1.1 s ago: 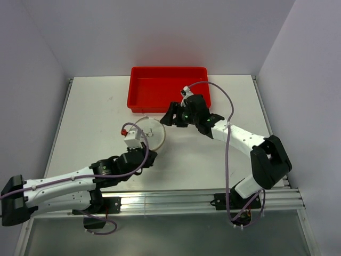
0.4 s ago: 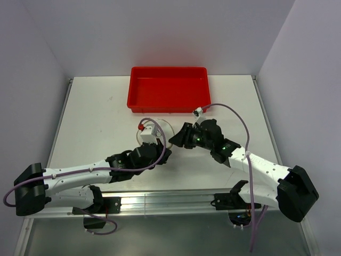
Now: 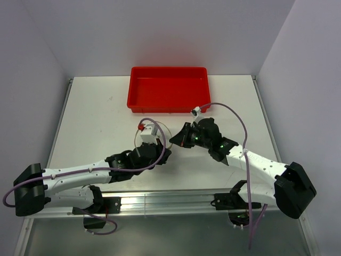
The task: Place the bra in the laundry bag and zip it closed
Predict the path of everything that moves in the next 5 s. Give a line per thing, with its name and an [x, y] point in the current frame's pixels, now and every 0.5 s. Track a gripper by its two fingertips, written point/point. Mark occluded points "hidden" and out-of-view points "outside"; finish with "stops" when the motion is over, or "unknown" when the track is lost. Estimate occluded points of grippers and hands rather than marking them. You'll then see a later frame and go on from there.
robot's left gripper: [170, 151]/[170, 151] [158, 152]/[158, 152] [160, 152]/[160, 152] [170, 148]/[171, 148] [170, 148]/[171, 148] [153, 148]/[154, 148] [159, 149]/[159, 149] [167, 148]/[168, 148] [164, 147]/[165, 147] [146, 149]/[147, 149] [139, 145]/[143, 144]
robot's right gripper: [171, 140]/[171, 140] [174, 129]/[174, 129] [166, 121]/[177, 123] [175, 137]/[183, 138] [174, 138]/[174, 138] [174, 126]/[174, 126] [169, 123]/[179, 124] [169, 138]/[174, 139] [169, 135]/[169, 135] [169, 130]/[169, 130] [169, 130]/[169, 130]

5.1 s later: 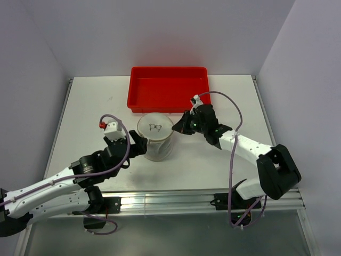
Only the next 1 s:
robot's left gripper: [129, 141]/[146, 138] [119, 132]/[138, 129] [110, 135]/[129, 132]
robot's right gripper: [173, 128]/[173, 128] [178, 119]/[192, 120] [207, 119]/[222, 122]

